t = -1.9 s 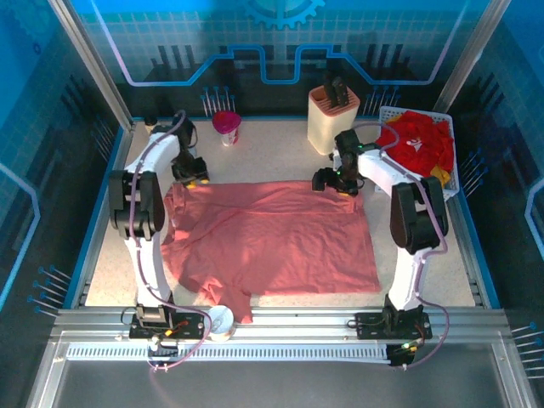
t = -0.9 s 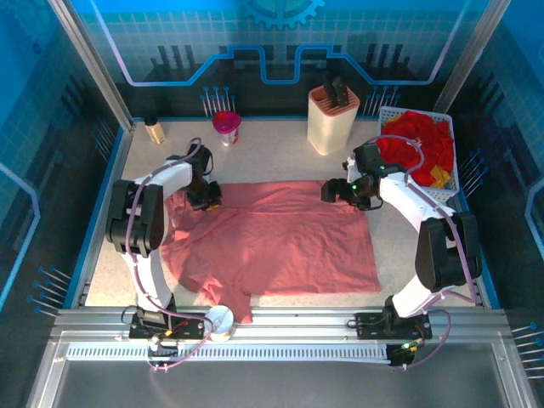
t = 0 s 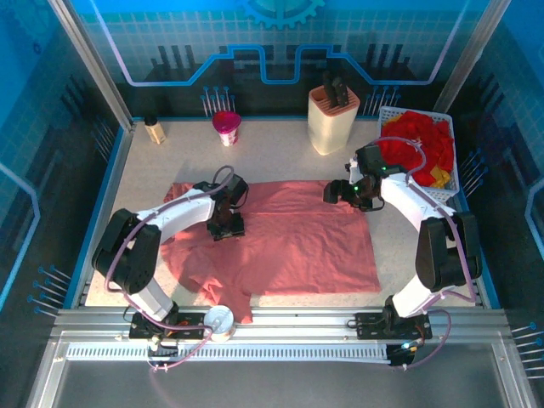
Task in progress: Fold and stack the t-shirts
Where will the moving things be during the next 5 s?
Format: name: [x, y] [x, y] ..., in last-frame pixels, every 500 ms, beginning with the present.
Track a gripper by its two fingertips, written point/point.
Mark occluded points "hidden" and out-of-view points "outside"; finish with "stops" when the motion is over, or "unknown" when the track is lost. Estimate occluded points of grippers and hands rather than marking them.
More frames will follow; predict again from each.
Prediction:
salmon pink t-shirt: [267, 241] [267, 241] [268, 238] [270, 224] [271, 212] [271, 212] [271, 212] [271, 212] [273, 211] [276, 208] [276, 208]
robot's left gripper: [226, 237]/[237, 235] [202, 205]/[213, 203] [201, 202]/[211, 200] [208, 186]/[217, 184] [208, 177]/[219, 175] [194, 200]/[213, 194] [200, 260]/[213, 254] [204, 266]/[213, 261] [217, 248]/[217, 248] [231, 225]/[236, 226] [226, 227]/[242, 229]
robot's right gripper: [327, 200]/[350, 205] [323, 189]/[346, 194] [321, 194]/[341, 197] [325, 175]/[344, 179] [325, 171]/[348, 176] [331, 180]/[359, 184] [336, 212]/[364, 218] stops

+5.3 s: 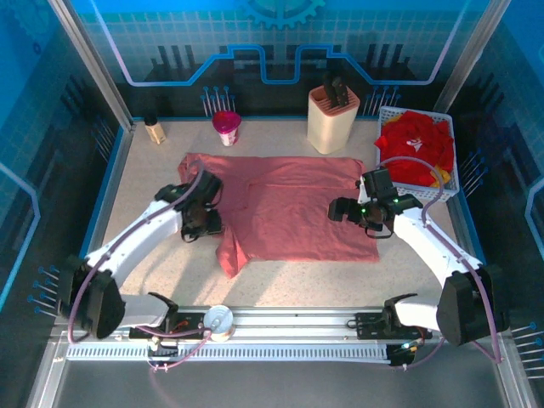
robot's left gripper: [203, 232]/[215, 230] [206, 242]/[215, 238] [210, 238]/[219, 235] [213, 234]/[218, 232] [212, 235]/[212, 235] [199, 246]/[200, 246] [187, 252]/[187, 252] [184, 256]/[184, 256] [182, 256]/[183, 256] [182, 258]/[182, 258] [187, 236]/[188, 236]
robot's right gripper: [333, 214]/[360, 220] [331, 214]/[358, 220] [330, 214]/[356, 220] [330, 214]/[356, 221] [330, 214]/[356, 221] [353, 224]/[378, 235] [368, 248]/[383, 259] [366, 252]/[378, 261] [373, 257]/[373, 258] [372, 252]/[373, 253] [372, 241]/[372, 241]

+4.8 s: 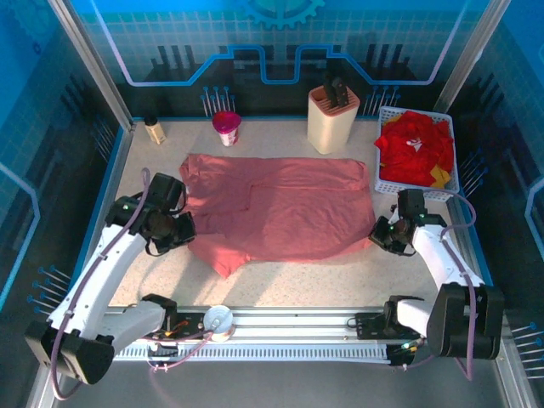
salmon pink t-shirt: [272, 211] [272, 207] [274, 198] [275, 193] stops
robot's left gripper: [188, 239]/[188, 239] [187, 230]/[187, 230] [185, 202]/[185, 202] [186, 180]/[187, 180] [192, 173]/[192, 173] [195, 165]/[195, 165] [192, 151]/[200, 149] [180, 197]/[191, 193] [168, 217]/[179, 211] [174, 222]/[182, 217] [179, 220]/[182, 217]
robot's right gripper: [372, 239]/[373, 240] [370, 238]/[370, 239] [373, 220]/[373, 220] [372, 204]/[372, 204] [371, 201]/[371, 201] [370, 202]/[371, 202] [365, 194]/[375, 204] [361, 200]/[378, 216] [365, 216]/[379, 226] [371, 223]/[377, 227] [370, 220]/[371, 220]

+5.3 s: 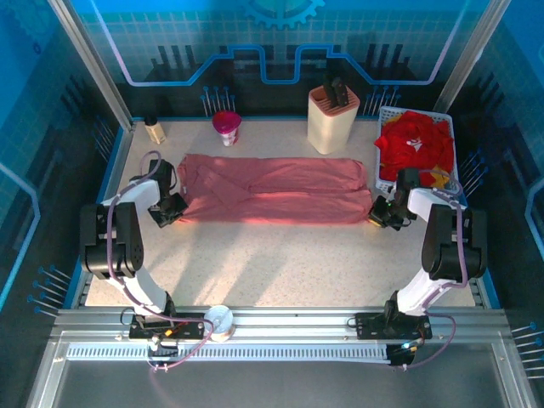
salmon pink t-shirt: [273, 190] [271, 196] [271, 207] [273, 215] stops
robot's left gripper: [176, 219]/[176, 219] [172, 227]/[172, 227] [170, 236]/[170, 236] [167, 250]/[177, 247] [176, 223]/[191, 216] [222, 234]/[232, 226] [225, 236]/[235, 228] [224, 237]/[233, 230] [227, 233]/[230, 231] [231, 218]/[231, 218] [240, 202]/[240, 202]
robot's right gripper: [371, 220]/[372, 220] [373, 226]/[374, 226] [376, 236]/[376, 236] [380, 247]/[381, 247] [371, 237]/[393, 253] [367, 226]/[391, 243] stops

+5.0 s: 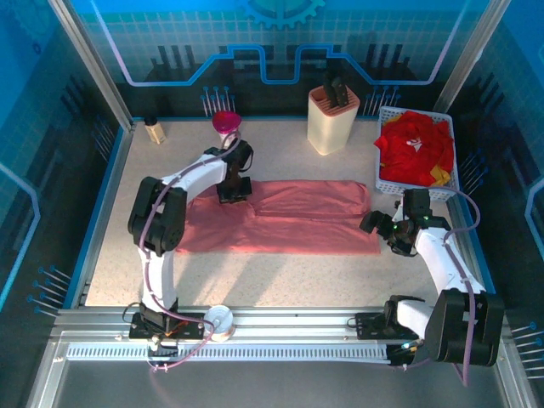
salmon pink t-shirt: [273, 217] [273, 217] [273, 217] [273, 217] [275, 214] [285, 215] [288, 226] [289, 232] [289, 232] [290, 231] [292, 223]
robot's left gripper: [240, 201]/[240, 201] [246, 199]/[249, 200] [227, 196]/[244, 197] [204, 230]/[218, 226] [207, 217]/[219, 215] [229, 204]/[239, 204] [264, 190]/[274, 190] [261, 182]/[277, 183] [221, 199]/[239, 197] [205, 230]/[223, 225] [216, 236]/[231, 229]
robot's right gripper: [365, 227]/[390, 243] [364, 227]/[388, 243] [354, 228]/[380, 240] [327, 200]/[353, 205] [318, 201]/[343, 204] [307, 223]/[333, 224] [280, 258]/[307, 260] [271, 232]/[301, 230] [274, 195]/[303, 189] [263, 194]/[287, 188] [269, 171]/[292, 173]

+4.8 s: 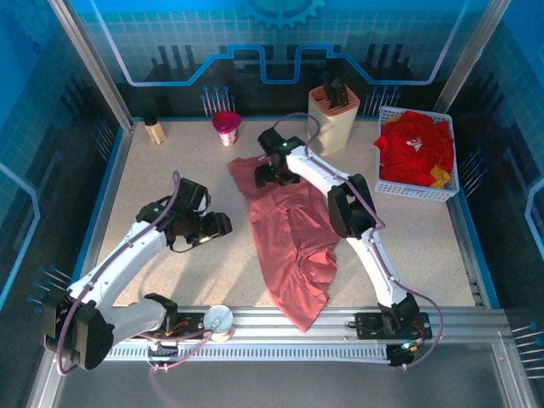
salmon pink t-shirt: [291, 229] [294, 215] [292, 211] [292, 211] [292, 211] [292, 211] [292, 211] [292, 211] [291, 211] [286, 212] [283, 197]
robot's left gripper: [212, 236]/[228, 230] [222, 236]/[237, 230] [237, 233]/[251, 227] [245, 239]/[258, 234] [255, 279]/[268, 276] [269, 295]/[280, 292] [271, 296]/[281, 292] [272, 296]/[280, 293] [281, 294]/[282, 294] [263, 289]/[263, 289] [262, 249]/[262, 248]
robot's right gripper: [263, 185]/[287, 182] [265, 155]/[286, 162] [266, 155]/[288, 162] [297, 171]/[318, 176] [347, 249]/[357, 253] [351, 267]/[356, 269] [350, 268]/[364, 276] [348, 264]/[362, 270] [349, 265]/[349, 265] [342, 270]/[342, 270] [328, 231]/[329, 231]

